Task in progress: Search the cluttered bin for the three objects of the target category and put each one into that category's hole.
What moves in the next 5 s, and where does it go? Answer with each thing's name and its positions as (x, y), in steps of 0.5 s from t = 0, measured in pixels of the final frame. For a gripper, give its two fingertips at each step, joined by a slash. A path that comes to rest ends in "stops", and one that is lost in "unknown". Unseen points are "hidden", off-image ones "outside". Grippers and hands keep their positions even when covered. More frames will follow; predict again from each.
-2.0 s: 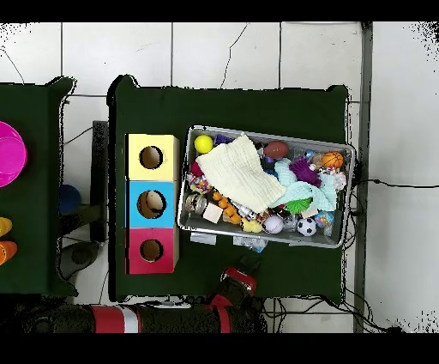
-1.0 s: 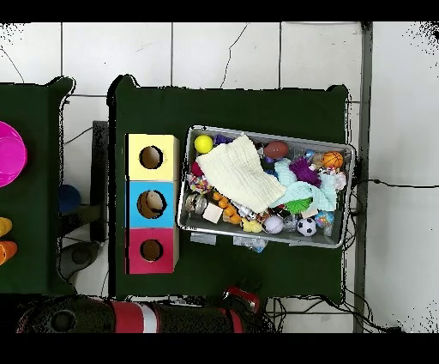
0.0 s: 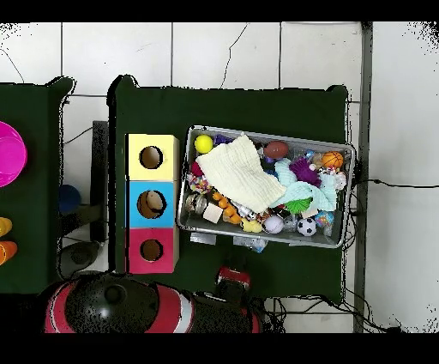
red and black robot gripper: (228, 255)/(247, 258) (224, 242)/(244, 246) (224, 241)/(244, 245) (221, 239)/(240, 244) (216, 240)/(235, 247) (220, 240)/(239, 247) (227, 241)/(244, 250) (229, 242)/(247, 251) (232, 242)/(250, 251) (234, 245)/(252, 253) (235, 247)/(252, 255)

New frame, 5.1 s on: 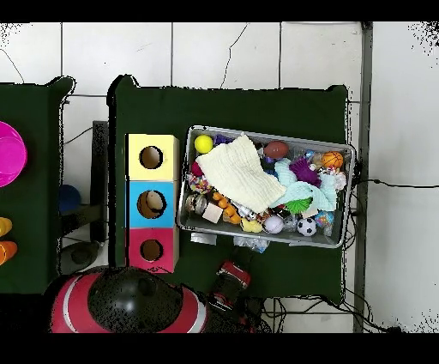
red and black robot gripper: (235, 247)/(252, 255) (235, 245)/(252, 253) (236, 244)/(253, 254) (238, 250)/(255, 260) (241, 253)/(256, 263) (241, 253)/(258, 262) (241, 251)/(258, 259) (237, 247)/(256, 253) (239, 247)/(257, 255) (240, 247)/(258, 255) (243, 245)/(261, 253)

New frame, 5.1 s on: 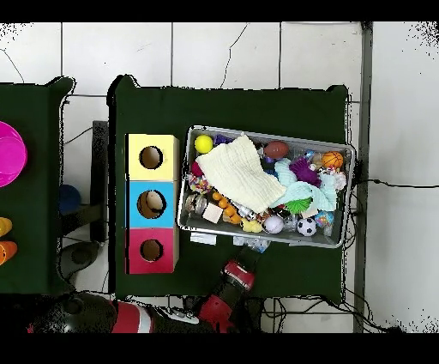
clear plastic packet with blue contents: (256, 242) (256, 242) (256, 242) (256, 242) (257, 242) (259, 243) (261, 244) (263, 244) (262, 247) (259, 251) (258, 253)
red and black robot gripper: (244, 244)/(261, 253) (244, 240)/(261, 248) (241, 236)/(260, 243) (239, 233)/(259, 239) (242, 234)/(261, 239) (246, 236)/(262, 240) (250, 238)/(263, 241) (254, 239)/(261, 241) (253, 240)/(259, 242) (250, 249)/(255, 251) (247, 259)/(252, 262)

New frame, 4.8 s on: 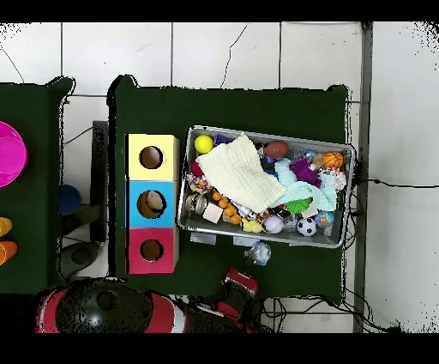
red and black robot gripper: (248, 259)/(253, 262) (246, 260)/(251, 262) (246, 260)/(251, 262) (246, 258)/(258, 265) (244, 260)/(261, 268) (244, 262)/(261, 269) (244, 263)/(261, 271) (244, 263)/(261, 271) (244, 262)/(260, 271) (244, 260)/(259, 269) (243, 266)/(258, 276)

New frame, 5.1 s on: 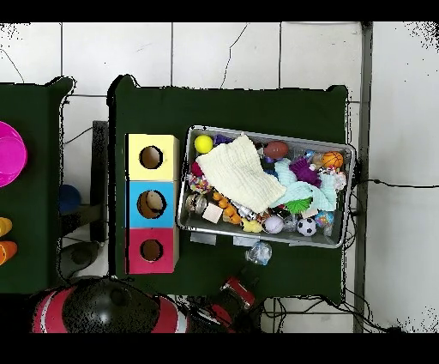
red and black robot gripper: (243, 267)/(258, 278) (240, 262)/(257, 271) (234, 245)/(253, 251) (235, 240)/(253, 246) (240, 246)/(258, 254) (245, 258)/(260, 269) (243, 264)/(258, 276) (239, 267)/(255, 277) (232, 258)/(249, 267) (228, 253)/(246, 260) (230, 254)/(247, 262)

